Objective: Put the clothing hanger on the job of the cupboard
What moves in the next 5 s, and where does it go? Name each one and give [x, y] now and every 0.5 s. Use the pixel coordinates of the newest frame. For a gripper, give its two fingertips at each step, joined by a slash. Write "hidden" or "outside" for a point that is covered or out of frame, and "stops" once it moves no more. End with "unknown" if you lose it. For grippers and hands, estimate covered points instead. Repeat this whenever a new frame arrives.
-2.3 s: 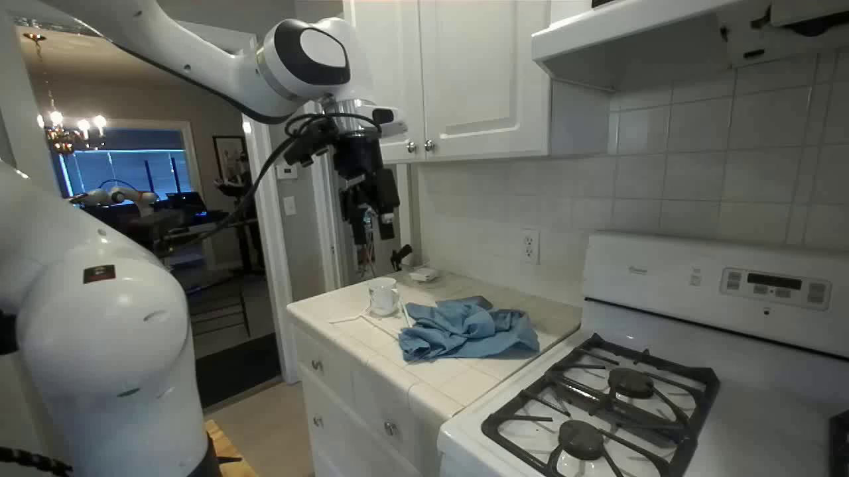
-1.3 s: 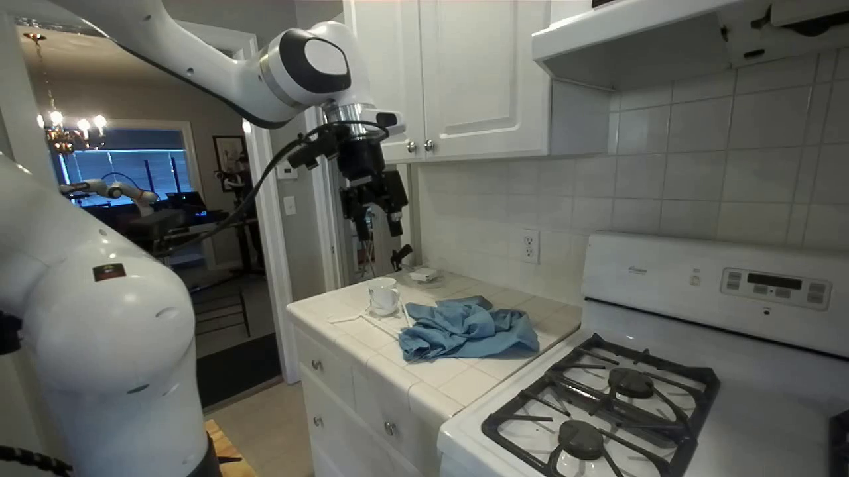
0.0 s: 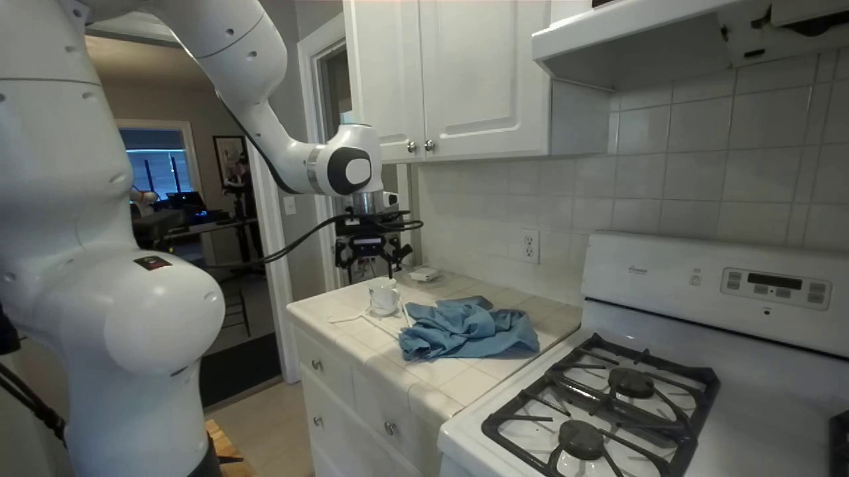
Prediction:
gripper: [388, 277]/[352, 281] [390, 281]/[355, 285] [389, 288]/[354, 293] [395, 304]/[364, 313] [385, 304]/[357, 314] [385, 311]/[358, 320] [383, 320]/[361, 328] [384, 321]/[367, 327] [383, 322]/[374, 325] stops

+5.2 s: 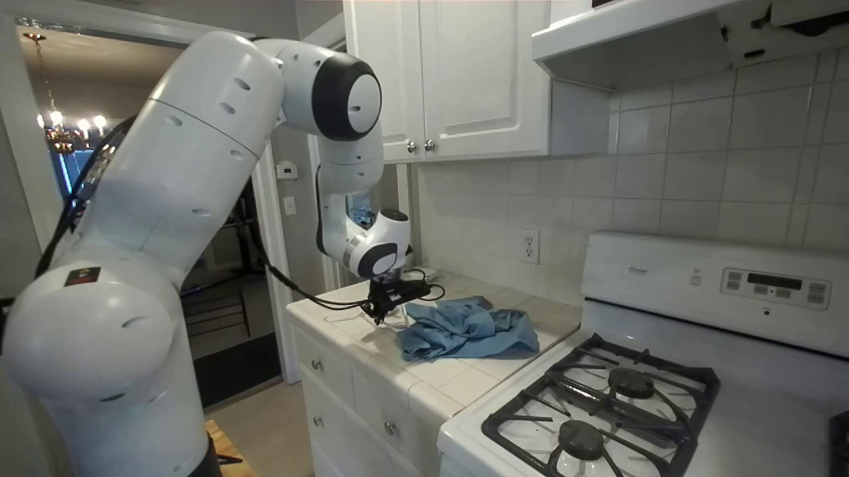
white clothes hanger: [375, 318] [376, 312] [377, 307] [377, 301] [373, 289] [368, 281] [357, 264] [357, 252] [366, 241] [370, 235] [371, 230]
gripper: [379, 322]/[376, 322] [378, 314]/[376, 315] [381, 306]/[379, 307] [379, 300]/[377, 301] [378, 291]/[375, 293] [374, 284]/[371, 285] [361, 271]/[359, 272] [358, 262]/[356, 262] [363, 251]/[361, 250] [361, 242]/[359, 241] [360, 239]/[358, 237]

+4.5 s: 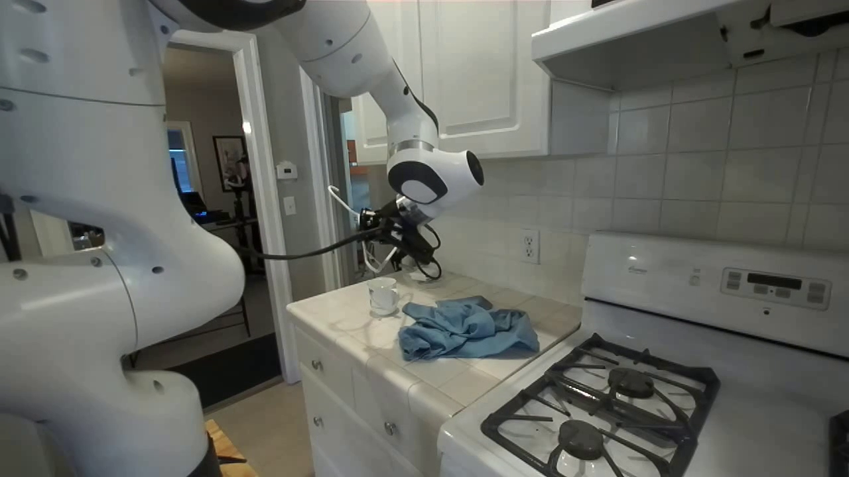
white clothes hanger: [370, 235] [371, 230] [376, 228] [387, 222] [387, 221] [393, 218] [405, 204] [414, 190] [416, 183] [416, 178] [414, 174]
gripper: [361, 242]/[358, 240] [360, 239]/[358, 237] [365, 239]/[362, 237] [377, 228]/[375, 226] [378, 227]/[376, 225] [384, 228]/[382, 226] [402, 213]/[400, 211] [412, 196]/[410, 194] [410, 187]/[410, 184] stops

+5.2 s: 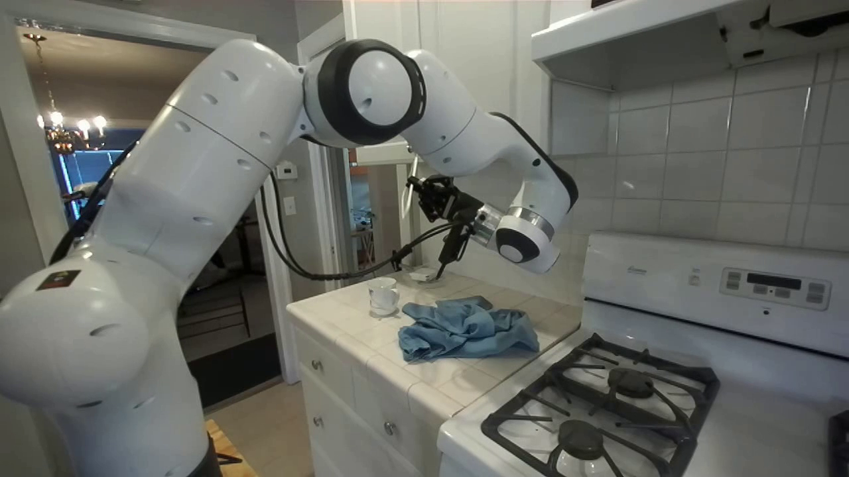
white clothes hanger: [413, 172] [413, 174] [415, 178] [419, 183] [424, 188] hidden hidden [434, 199] stops
gripper: [407, 182]/[408, 179] [407, 182]/[408, 179] [410, 189]/[411, 187] [413, 190]/[414, 187] [416, 191]/[418, 188] [420, 186]/[421, 183] [423, 186]/[425, 183] [422, 188]/[424, 185] [421, 191]/[427, 182] [419, 195]/[436, 171] [424, 216]/[438, 185]

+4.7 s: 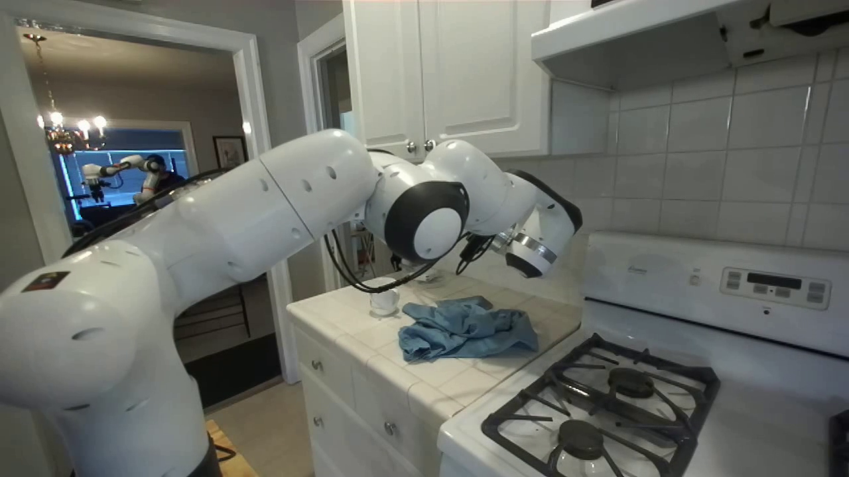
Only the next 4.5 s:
gripper: [421, 201]/[440, 172] [426, 223]/[435, 192] [436, 223]/[435, 195] [461, 227]/[451, 206] [485, 227]/[467, 211] [498, 222]/[474, 210] [506, 216]/[479, 206] [535, 242]/[502, 229] [517, 261]/[483, 245] [460, 282]/[431, 266]

